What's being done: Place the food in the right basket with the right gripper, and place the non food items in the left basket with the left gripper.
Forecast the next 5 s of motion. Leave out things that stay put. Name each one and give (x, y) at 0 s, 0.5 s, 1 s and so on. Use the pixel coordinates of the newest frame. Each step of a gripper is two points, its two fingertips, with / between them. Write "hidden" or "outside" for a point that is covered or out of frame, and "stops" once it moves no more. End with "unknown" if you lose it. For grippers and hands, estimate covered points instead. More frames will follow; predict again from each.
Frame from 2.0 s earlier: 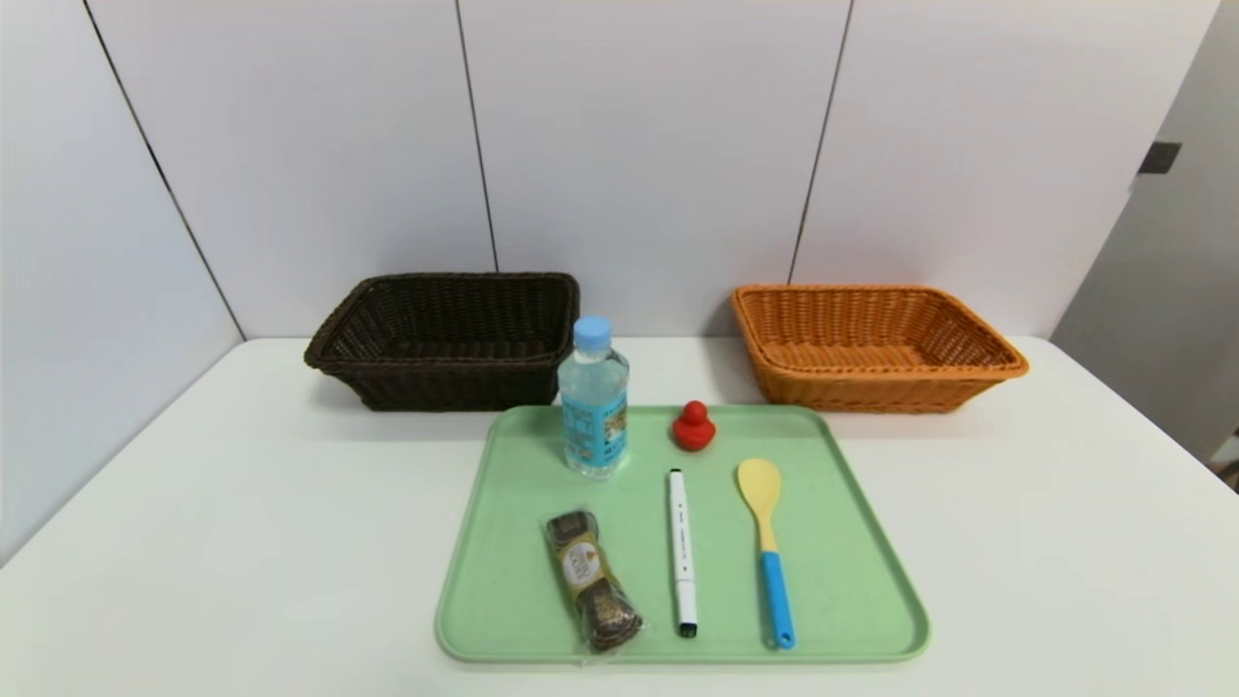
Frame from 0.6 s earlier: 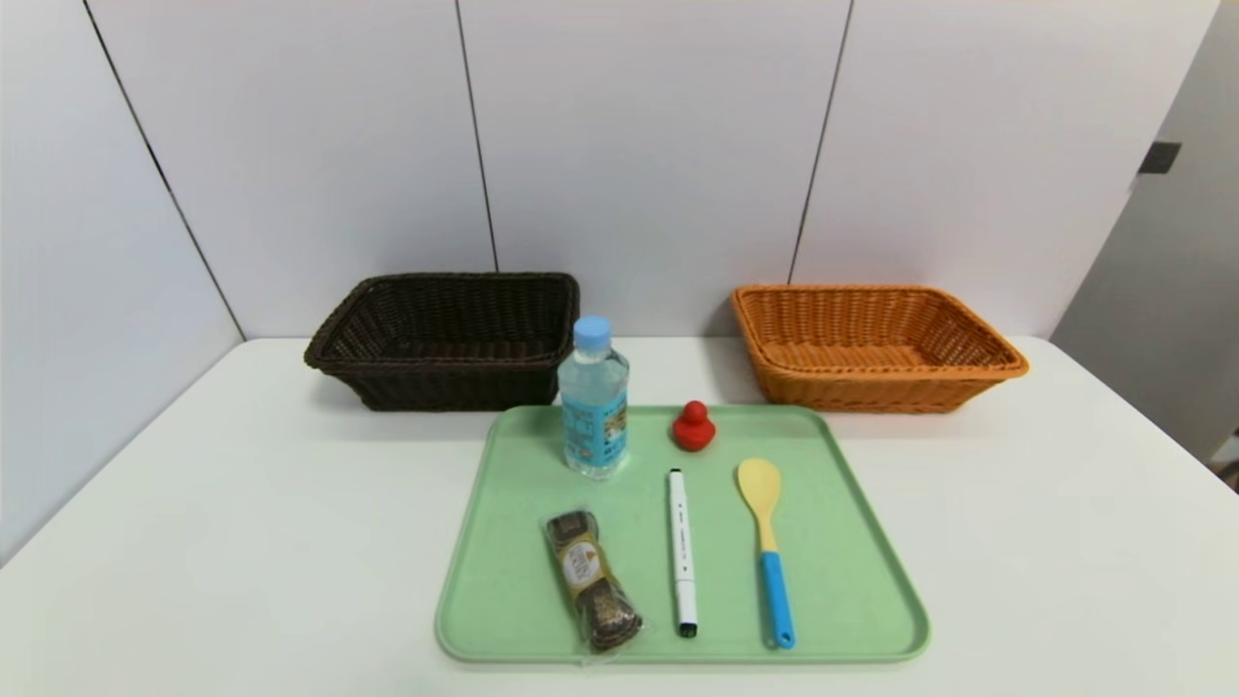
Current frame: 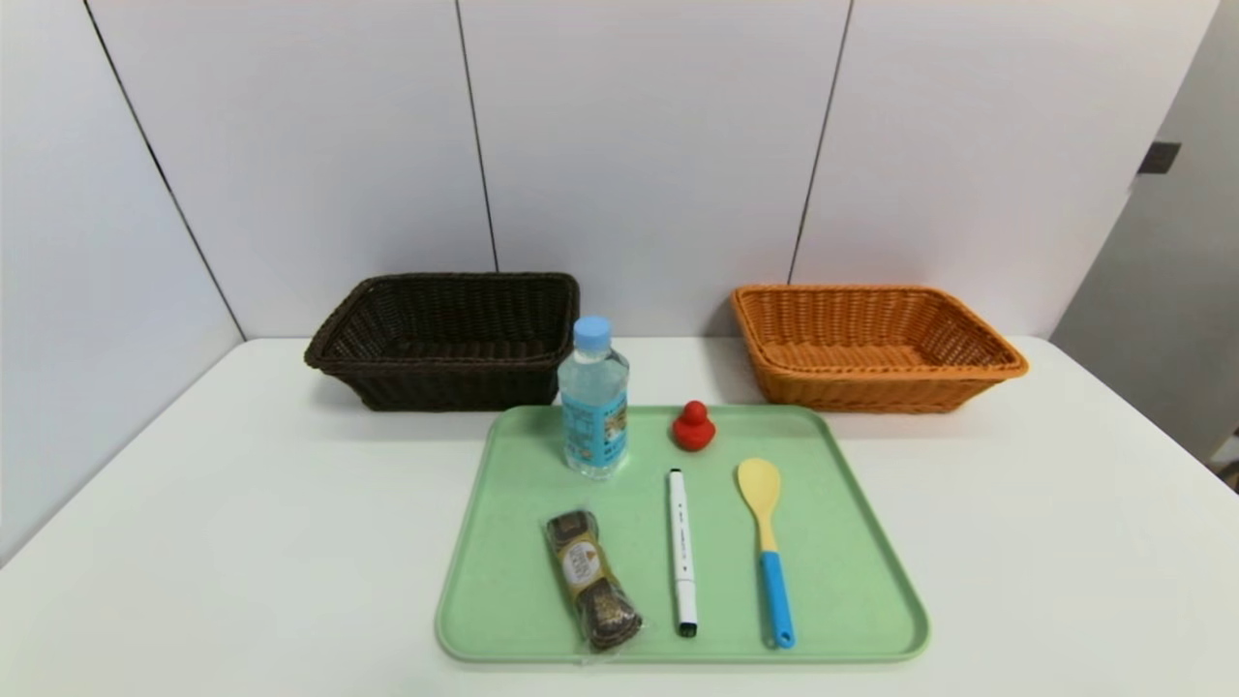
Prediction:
left gripper: outside outside (151, 455)/(53, 414) (244, 375)/(234, 373) (273, 389)/(263, 387) (291, 409)/(281, 407) (285, 424)/(275, 422) (281, 433)/(271, 431) (281, 438)/(271, 436) (277, 446)/(268, 444) (269, 458)/(260, 456)
right gripper: outside outside (1016, 350)/(1099, 307) (711, 394)/(766, 360) (639, 464)/(694, 421) (574, 521)/(630, 474) (544, 565)/(616, 515) (537, 585)/(619, 542) (539, 597)/(626, 559) (541, 608)/(630, 572) (549, 608)/(627, 578)

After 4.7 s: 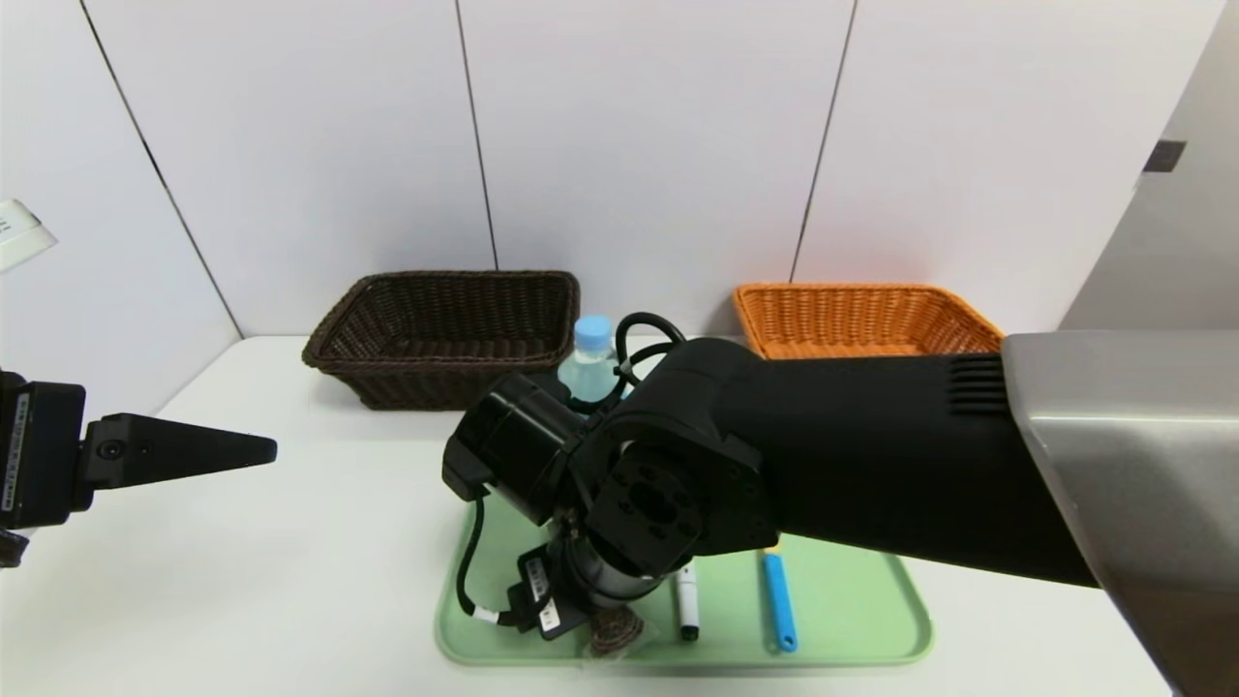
wrapped brown snack: (592, 581) (591, 582) (591, 583) (573, 537) (560, 378) (715, 136) (778, 172) (833, 229) (838, 265) (831, 297) (830, 324)
left gripper: (275, 451)/(265, 449) (264, 465)/(255, 463) (254, 478)/(244, 476) (238, 497)/(228, 495) (232, 507)/(223, 503) (234, 509)/(224, 507) (245, 503)/(236, 501) (257, 497)/(247, 495) (265, 494)/(255, 492) (271, 492)/(261, 490) (276, 492)/(266, 490)
right gripper: (542, 612)/(631, 577) (555, 604)/(623, 579) (567, 596)/(616, 581) (550, 546)/(596, 531) (536, 385)/(579, 368) (685, 141)/(726, 125) (753, 170)/(789, 168) (814, 219)/(846, 231) (827, 247)/(856, 268) (827, 269)/(854, 298) (825, 264)/(858, 310)

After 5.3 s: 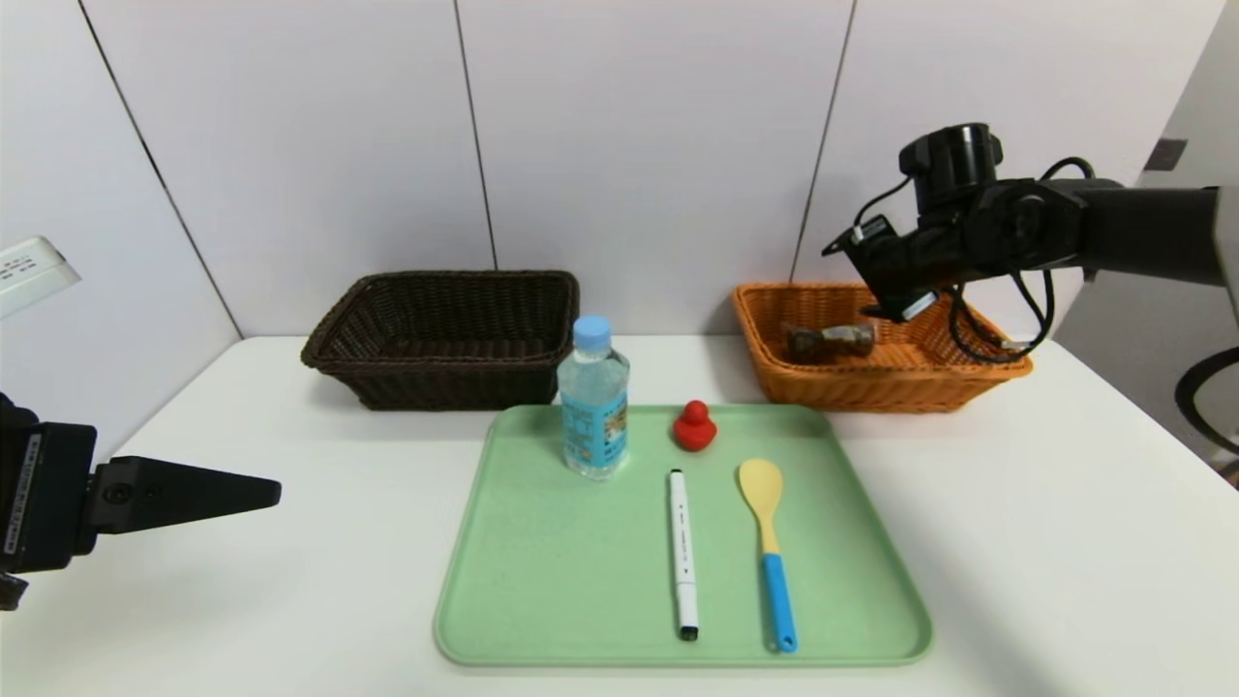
left gripper: (279, 492)/(269, 490) (275, 496)/(266, 495) (269, 509)/(259, 507) (262, 524)/(252, 520) (262, 527)/(253, 523) (263, 531)/(253, 527) (266, 534)/(257, 530) (274, 536)/(264, 532) (283, 529)/(274, 527) (291, 529)/(281, 527) (295, 531)/(285, 527)
right gripper: (823, 252)/(861, 312) (781, 239)/(848, 288) (718, 276)/(794, 292) (676, 334)/(742, 313) (659, 376)/(725, 341) (643, 418)/(709, 369) (621, 445)/(685, 388) (595, 446)/(660, 389) (570, 432)/(636, 381) (551, 432)/(619, 384) (544, 431)/(609, 388)

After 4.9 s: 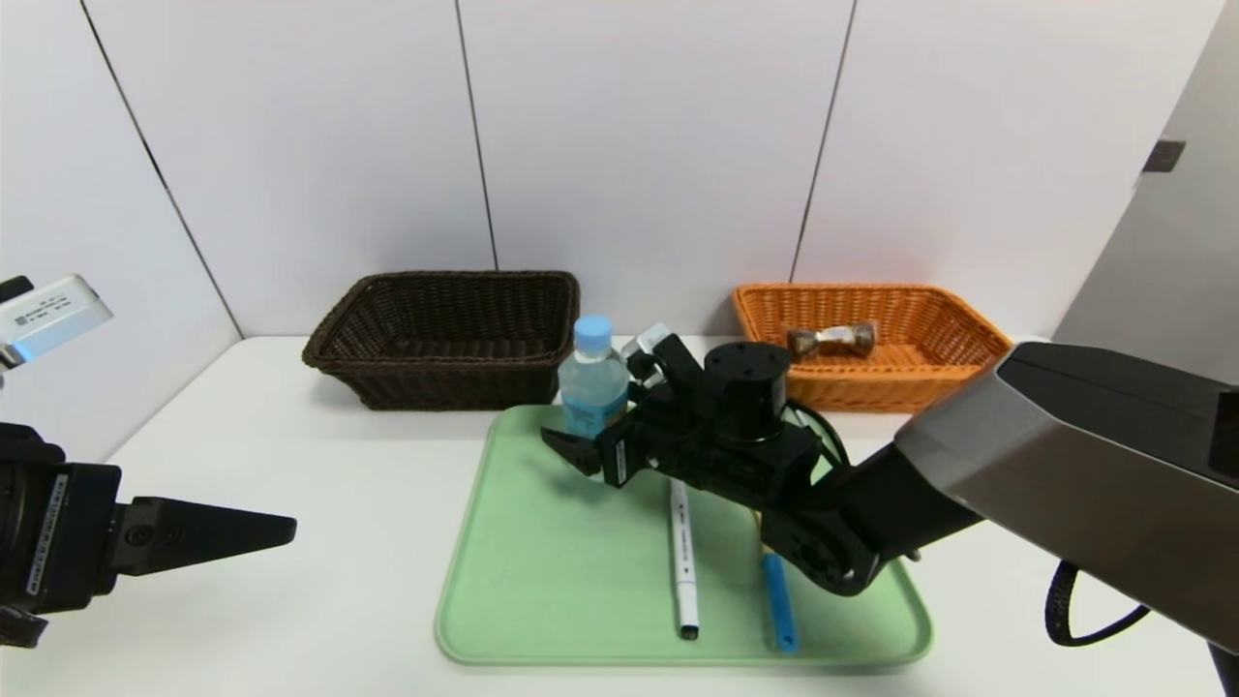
water bottle with blue label: (594, 401) (594, 399) (633, 308) (675, 211) (836, 117) (949, 146) (992, 204) (980, 237) (970, 263) (965, 276) (953, 289)
left gripper: (294, 530)/(285, 527) (296, 534)/(286, 532) (297, 539)/(287, 537) (298, 543)/(288, 541) (299, 544)/(289, 542) (302, 544)/(293, 542) (303, 545)/(294, 543) (299, 552)/(289, 548) (293, 558)/(283, 554) (284, 565)/(275, 561) (280, 571)/(270, 567)
right gripper: (542, 434)/(610, 387) (555, 417)/(604, 391) (588, 328)/(640, 307) (622, 234)/(679, 217) (782, 136)/(835, 129) (894, 162)/(939, 156) (940, 213)/(980, 205) (932, 245)/(973, 234) (924, 269)/(964, 258) (920, 281)/(960, 269) (911, 291)/(952, 279)

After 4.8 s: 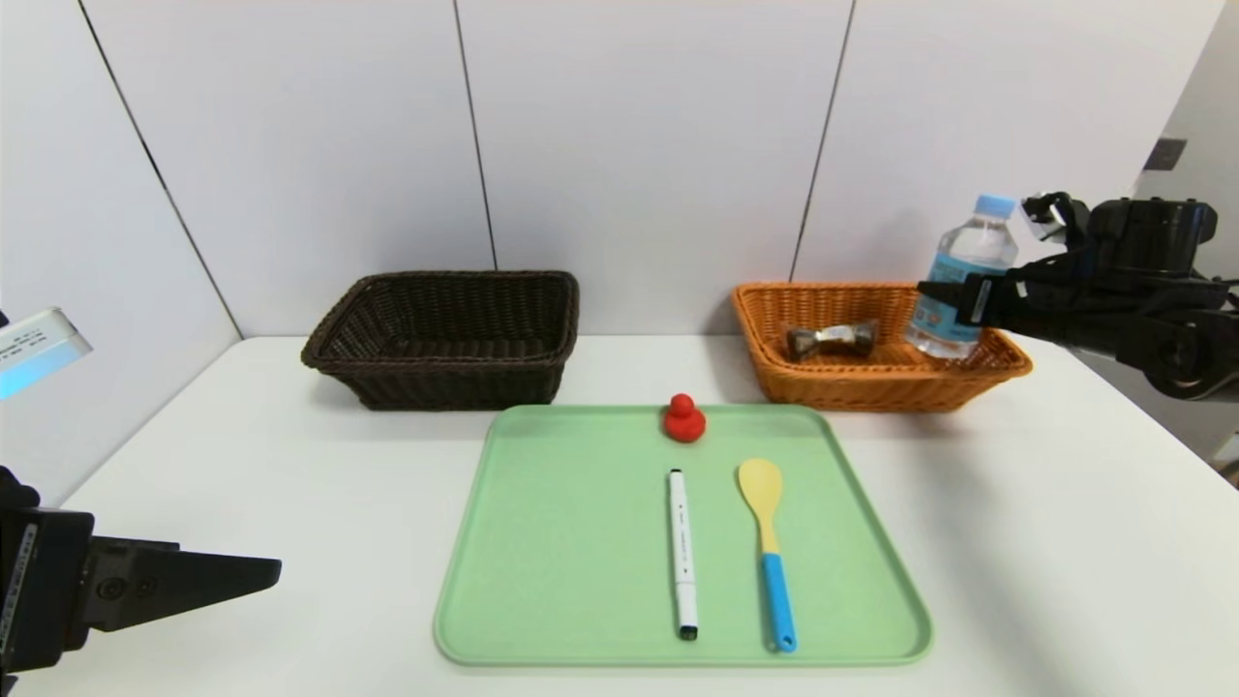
water bottle with blue label: (962, 283) (940, 299) (920, 313) (901, 313) (896, 314) (896, 314) (892, 314) (880, 315) (875, 337) (871, 356) (871, 356)
left gripper: (279, 571)/(269, 567) (282, 571)/(272, 567) (285, 571)/(276, 567) (283, 571)/(274, 567) (284, 562)/(206, 547) (292, 556)/(191, 537) (290, 558)/(192, 538) (296, 556)/(197, 535) (361, 519)/(270, 500) (453, 475)/(376, 455) (634, 424)/(589, 390)
right gripper: (918, 287)/(958, 275) (901, 297)/(943, 286) (884, 306)/(933, 296) (880, 286)/(944, 278) (904, 227)/(969, 225) (878, 264)/(965, 285) (790, 319)/(892, 356) (795, 412)/(911, 433) (813, 434)/(938, 444) (853, 437)/(986, 442) (978, 389)/(1116, 409)

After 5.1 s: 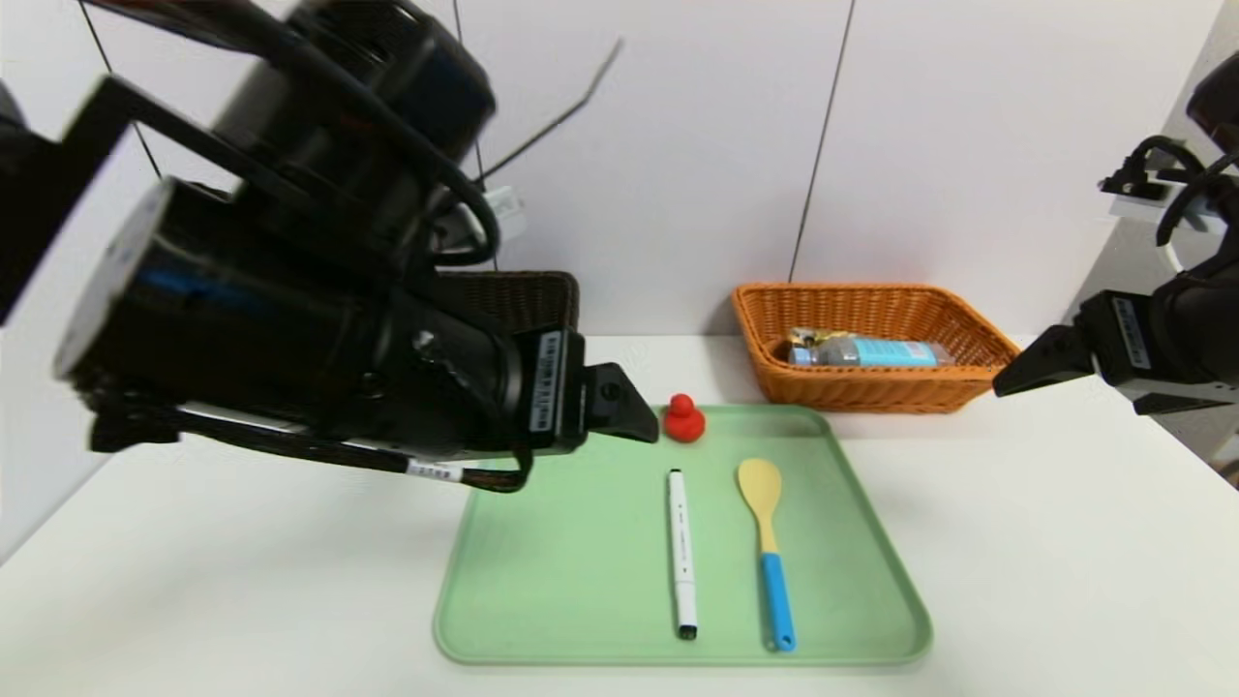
white marker pen: (681, 552) (681, 552) (681, 552) (681, 552) (681, 552) (681, 552) (681, 552) (672, 552) (647, 456) (621, 353) (495, 263)
left gripper: (658, 430)/(616, 393) (717, 503)/(669, 465) (763, 496)/(681, 465) (752, 513)/(664, 487) (742, 530)/(647, 510) (732, 547)/(631, 531) (714, 552)/(643, 542) (683, 548)/(663, 544) (657, 447)/(639, 445) (631, 338)/(612, 338) (503, 250)/(485, 258)
right gripper: (995, 387)/(1134, 407) (1009, 351)/(1134, 357) (1009, 354)/(1129, 364) (1009, 361)/(1129, 371) (1009, 368)/(1130, 379) (1011, 375)/(1132, 385) stops

